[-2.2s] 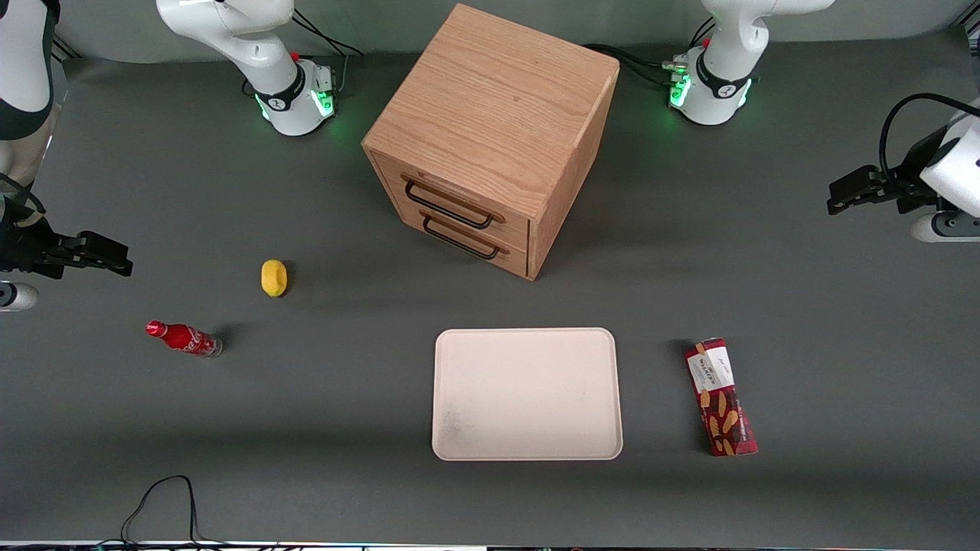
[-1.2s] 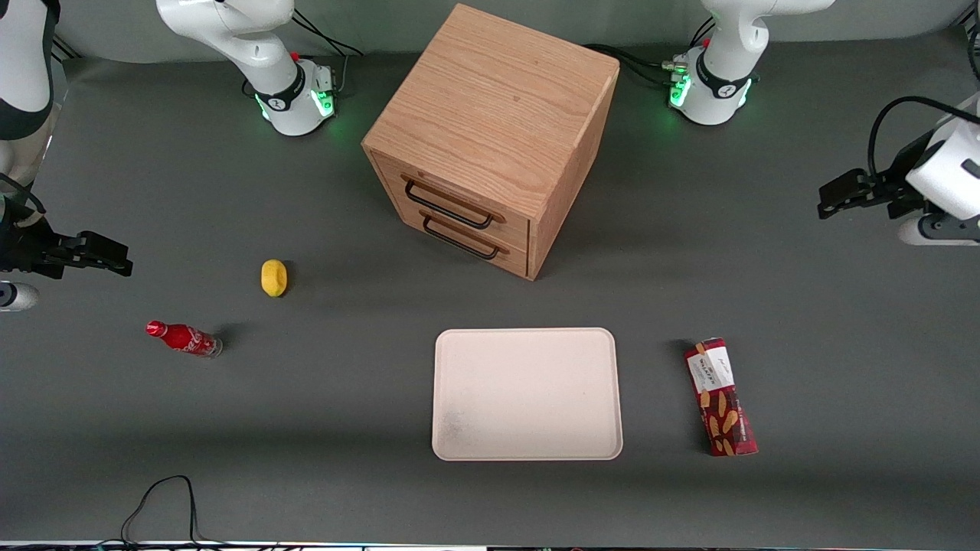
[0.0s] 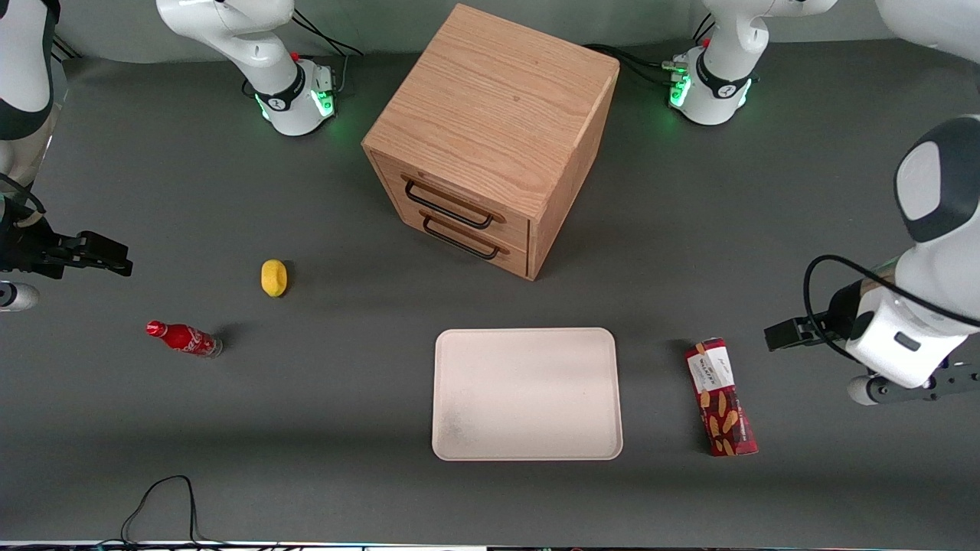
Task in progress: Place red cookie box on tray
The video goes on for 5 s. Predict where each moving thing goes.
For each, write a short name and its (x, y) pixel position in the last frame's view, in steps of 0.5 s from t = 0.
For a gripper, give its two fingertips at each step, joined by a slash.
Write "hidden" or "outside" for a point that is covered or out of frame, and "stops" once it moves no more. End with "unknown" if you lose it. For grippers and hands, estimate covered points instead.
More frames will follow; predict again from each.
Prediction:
red cookie box: (721, 398) (721, 398) (721, 398) (721, 398) (721, 400) (721, 401) (762, 349) (786, 304) (724, 299) (663, 295) (623, 312)
gripper: (769, 345)/(829, 335) (732, 390)/(783, 381) (710, 407)/(755, 399) (704, 406)/(748, 398) (712, 404)/(734, 400) (724, 404)/(725, 403) (764, 375)/(765, 375) (807, 297)/(808, 297) (800, 288)/(801, 288) (686, 303)/(687, 303) (625, 297)/(627, 297)

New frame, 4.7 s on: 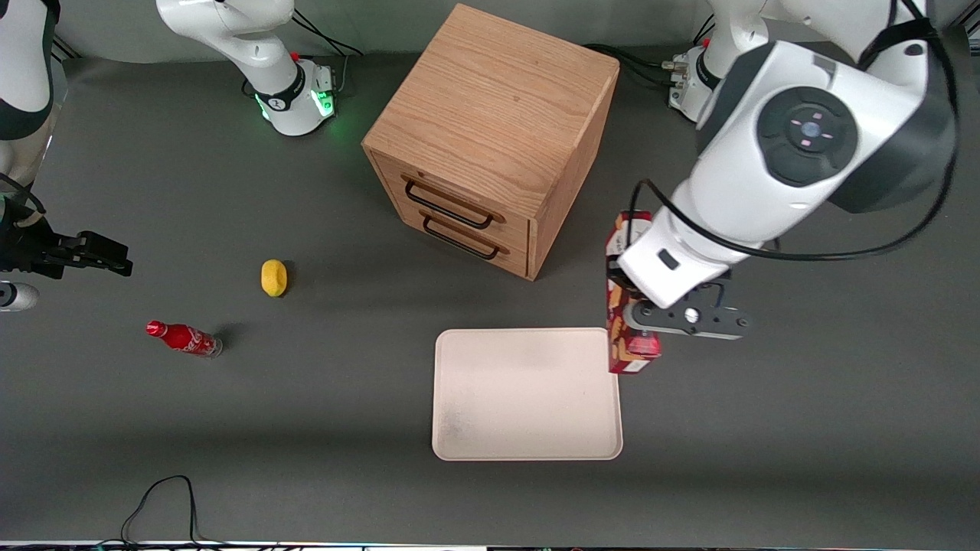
red cookie box: (632, 292) (615, 331) (608, 380) (607, 388) stops
gripper: (635, 294)/(637, 294) (615, 329)/(616, 329) (605, 384)/(607, 384) (606, 391)/(607, 391) (602, 391)/(604, 391) (599, 391)/(608, 391) (592, 380)/(639, 379) (618, 309)/(680, 307) (654, 262)/(721, 257) (740, 259)/(804, 253) (827, 241)/(892, 235)

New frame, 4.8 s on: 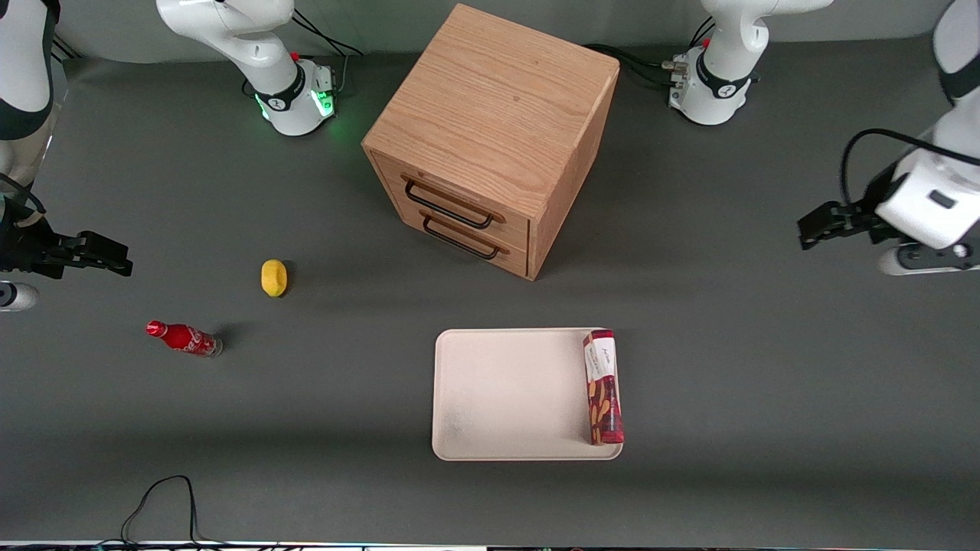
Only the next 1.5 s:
gripper: (802, 244)/(867, 239) (846, 236)/(910, 230) (829, 231)/(893, 227) (830, 226)/(894, 224)

